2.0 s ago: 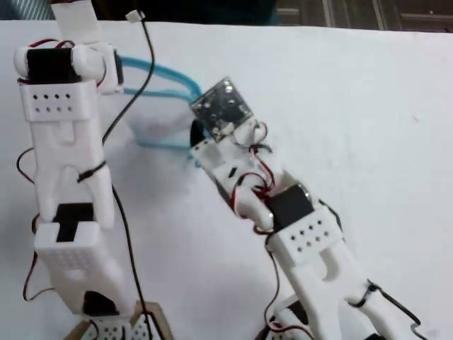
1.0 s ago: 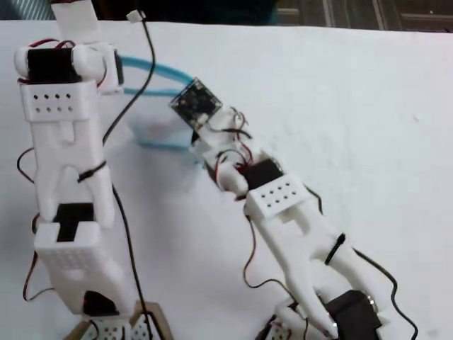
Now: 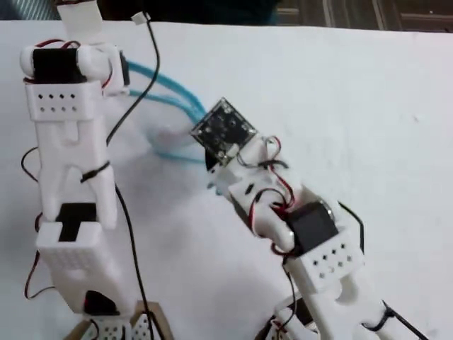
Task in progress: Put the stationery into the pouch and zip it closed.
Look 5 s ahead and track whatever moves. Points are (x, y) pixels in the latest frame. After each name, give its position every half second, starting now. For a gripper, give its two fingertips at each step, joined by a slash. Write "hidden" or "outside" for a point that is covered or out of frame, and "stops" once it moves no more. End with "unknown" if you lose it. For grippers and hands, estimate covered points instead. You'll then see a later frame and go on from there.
clear pouch with blue zipper: (170, 119) (182, 123) (194, 127) (207, 131) stops
left gripper: (115, 76)/(118, 82) (133, 78)/(136, 84) (151, 80)/(154, 85) (168, 81)/(171, 87) (168, 81)/(171, 87) (168, 81)/(171, 87) (165, 85)/(168, 91) stops
right gripper: (207, 146)/(214, 141) (223, 140)/(230, 135) (239, 134)/(246, 130) (255, 127)/(262, 124) (249, 171)/(256, 165) (231, 162)/(239, 157) (238, 161)/(247, 156) (220, 139)/(228, 135) (225, 135)/(232, 132) (238, 169)/(252, 162) (220, 179)/(247, 165)

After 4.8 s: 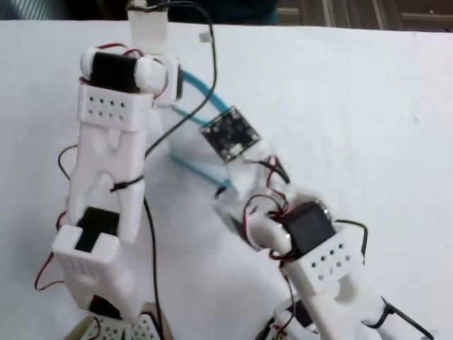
clear pouch with blue zipper: (205, 132) (205, 132) (204, 132) (204, 132) (202, 131) (200, 130) (199, 119) (199, 116) (209, 122) (216, 125) (217, 125)
right gripper: (222, 186)/(246, 171) (219, 169)/(249, 156) (224, 168)/(253, 154) (224, 159)/(243, 153) (209, 132)/(223, 128) (194, 106)/(202, 103) (173, 82)/(182, 80) (165, 89)/(175, 84) (171, 134)/(193, 113) (212, 146)/(243, 120) (229, 127)/(260, 106)

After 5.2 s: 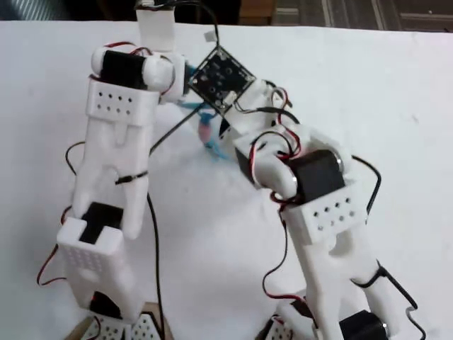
clear pouch with blue zipper: (217, 125) (217, 124) (216, 124) (216, 123) (221, 124) (226, 126) (228, 126) (230, 126) (234, 127) (236, 129) (238, 132)
left gripper: (173, 81)/(176, 87) (172, 81)/(175, 87) (175, 74)/(178, 79) (178, 64)/(183, 70) (186, 82)/(191, 95) (194, 99)/(199, 119) (200, 106)/(208, 125) (211, 104)/(219, 121) (214, 100)/(220, 111) (204, 91)/(210, 99) (194, 82)/(200, 86)
right gripper: (224, 119)/(255, 99) (220, 117)/(249, 98) (219, 116)/(240, 102) (219, 115)/(231, 107) (222, 109)/(233, 103) (225, 102)/(234, 98) (227, 102)/(235, 98) (230, 102)/(239, 98) (234, 103)/(243, 100) (234, 107)/(243, 103) (234, 110)/(243, 106)

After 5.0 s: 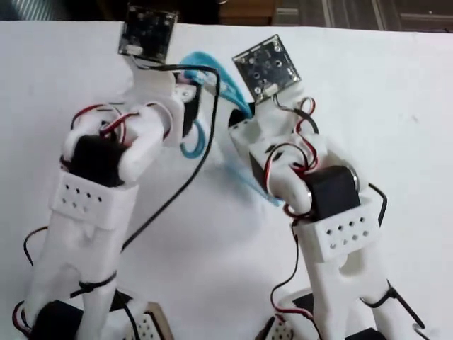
clear pouch with blue zipper: (238, 132) (246, 147) (241, 178) (236, 176) (236, 175) (233, 175) (229, 176) (234, 178) (243, 183) (252, 188) (253, 182)
left gripper: (194, 82)/(200, 86) (204, 84)/(210, 88) (215, 87)/(222, 92) (220, 91)/(227, 96) (219, 93)/(226, 98) (212, 91)/(218, 96) (207, 91)/(214, 96) (214, 95)/(222, 100) (214, 102)/(221, 107) (214, 108)/(220, 113) (198, 100)/(204, 105)
right gripper: (234, 110)/(243, 106) (241, 125)/(251, 121) (238, 147)/(253, 140) (237, 155)/(277, 128) (226, 139)/(266, 118) (214, 125)/(249, 106) (210, 118)/(226, 102) (217, 116)/(225, 111) (238, 143)/(246, 137) (259, 169)/(267, 163) (288, 190)/(295, 185)

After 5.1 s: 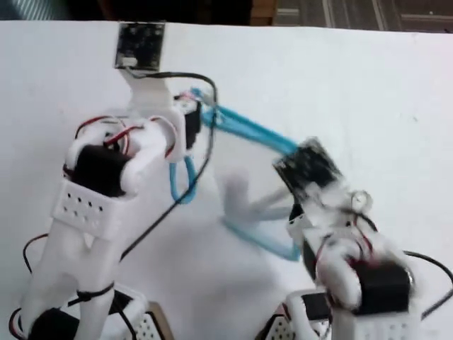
clear pouch with blue zipper: (253, 180) (228, 143) (241, 146) (255, 149) (263, 155) (255, 153) (241, 152) (229, 157) (228, 155) (227, 153) (225, 150)
left gripper: (194, 98)/(200, 103) (188, 97)/(195, 102) (221, 121)/(227, 126) (253, 144)/(260, 150) (264, 168)/(270, 174) (239, 174)/(245, 181) (229, 178)/(235, 184) (237, 187)/(243, 193) (236, 188)/(241, 194) stops
right gripper: (294, 194)/(302, 189) (301, 198)/(308, 194) (319, 181)/(350, 170) (337, 164)/(392, 145) (377, 169)/(433, 157) (368, 152)/(411, 159) (310, 127)/(337, 137) (245, 114)/(258, 115) (234, 111)/(244, 110) (223, 108)/(230, 105) (212, 103)/(217, 99)

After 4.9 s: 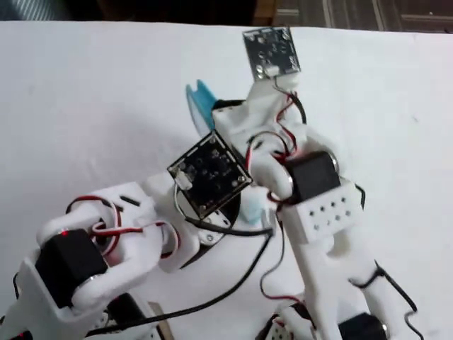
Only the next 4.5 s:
clear pouch with blue zipper: (226, 152) (221, 145) (219, 138) (214, 136) stops
left gripper: (234, 190)/(239, 195) (234, 193)/(239, 199) (235, 195)/(241, 200) (234, 196)/(240, 202) (211, 199)/(216, 205) (176, 204)/(181, 211) (156, 207)/(169, 215) (171, 154)/(210, 165) (188, 130)/(212, 136) (190, 133)/(195, 137)
right gripper: (214, 106)/(219, 101) (206, 92)/(212, 88) (199, 81)/(205, 77) stops

